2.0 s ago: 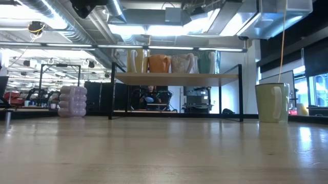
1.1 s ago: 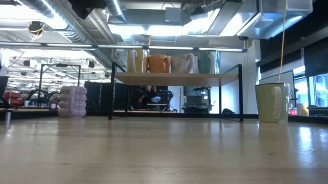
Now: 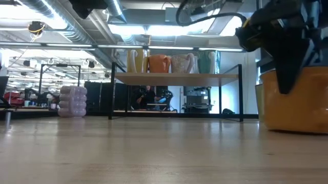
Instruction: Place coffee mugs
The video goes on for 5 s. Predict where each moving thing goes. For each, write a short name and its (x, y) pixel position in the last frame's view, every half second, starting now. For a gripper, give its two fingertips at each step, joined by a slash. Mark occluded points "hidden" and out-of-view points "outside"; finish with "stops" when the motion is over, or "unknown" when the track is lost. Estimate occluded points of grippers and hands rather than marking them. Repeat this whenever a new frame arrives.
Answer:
wide mustard-orange mug: (304, 100) (295, 102) (295, 102) (295, 102) (295, 102) (295, 102) (293, 101) (291, 100) (289, 99) (289, 77) (261, 55)
robot's left gripper: (107, 6)/outside (105, 9)/outside (104, 11)/(98, 2) (102, 6)/outside (105, 2)/outside (107, 4)/outside (108, 5)/outside stops
robot's right gripper: (279, 95)/(280, 96) (271, 93)/(276, 96) (258, 48)/(266, 56) outside/(302, 5) outside outside (324, 107)/(310, 111) (305, 113)/(300, 115) (301, 106)/(299, 107) (308, 74)/(306, 75) (268, 37)/(266, 38)

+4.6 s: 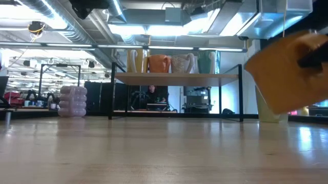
wide mustard-orange mug: (290, 72) (254, 51) (218, 30) (211, 47) (212, 54) (214, 56) (216, 56) (217, 57) stops
robot's left gripper: (109, 5)/outside (109, 5)/outside outside outside outside outside outside outside stops
robot's right gripper: (306, 63)/(304, 64) (256, 29)/(255, 30) (214, 17)/(213, 18) (202, 40)/(202, 41) (201, 49)/(201, 49) (203, 54)/(203, 54) (204, 54)/(204, 54) (204, 55)/(205, 56) (205, 58)/(208, 60) (206, 60)/(210, 62) (204, 56)/(208, 58)

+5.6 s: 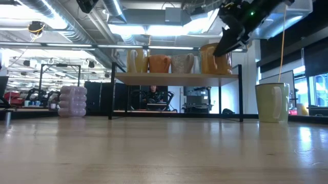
robot's right gripper: (214, 55)/(216, 56) (230, 46)/(232, 50) (254, 32)/(256, 36) (274, 35)/(278, 37) (283, 51)/(287, 54) (278, 66)/(284, 67) (274, 81)/(277, 79) (271, 88)/(272, 85) (268, 93)/(268, 90) stops

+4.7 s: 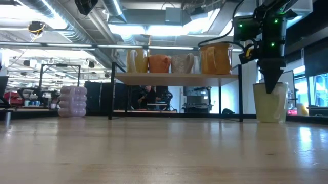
light green mug with white handle: (271, 102) (271, 98) (268, 85) (261, 81) (254, 84) (251, 92) (252, 96) stops
robot's right gripper: (268, 92)/(268, 92) (269, 92)/(269, 92) (265, 71)/(265, 71) (272, 64)/(272, 64) (257, 55)/(257, 55) (257, 80)/(257, 80) (258, 81)/(255, 82) (250, 60)/(242, 65) (243, 15)/(237, 24) (277, 26)/(270, 36) (303, 67)/(293, 76)

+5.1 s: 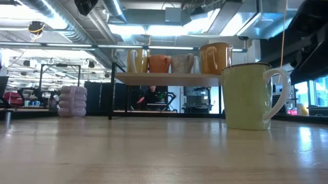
light green mug with white handle: (253, 96) (253, 96) (253, 96) (248, 88) (237, 74) (201, 40) (183, 37) (184, 44) (185, 50) (186, 54) (186, 54)
robot's right gripper: (300, 73)/(290, 81) (286, 78)/(277, 87) (275, 87)/(269, 92) (272, 82)/(272, 83) (248, 63)/(248, 63) (197, 22)/(197, 22) (172, 26)/(172, 26) (173, 40)/(173, 40) (174, 45)/(174, 45) stops

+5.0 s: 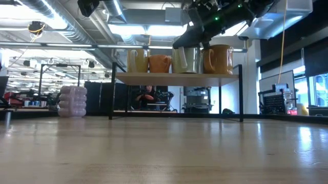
robot's left gripper: outside outside outside outside outside (125, 11)/outside (99, 20)/(102, 12) (69, 56)/(73, 55) (74, 76)/(79, 76) (77, 86)/(82, 86) (78, 94)/(81, 94)
robot's right gripper: (174, 47)/(175, 47) (174, 47)/(177, 49) (179, 48)/(183, 51) (187, 42)/(189, 46) (202, 22)/(203, 31) (218, 7)/(215, 18) (229, 6)/(225, 18) (220, 11)/(220, 22) (221, 12)/(221, 24) (226, 20)/(226, 30) (227, 22)/(227, 32)

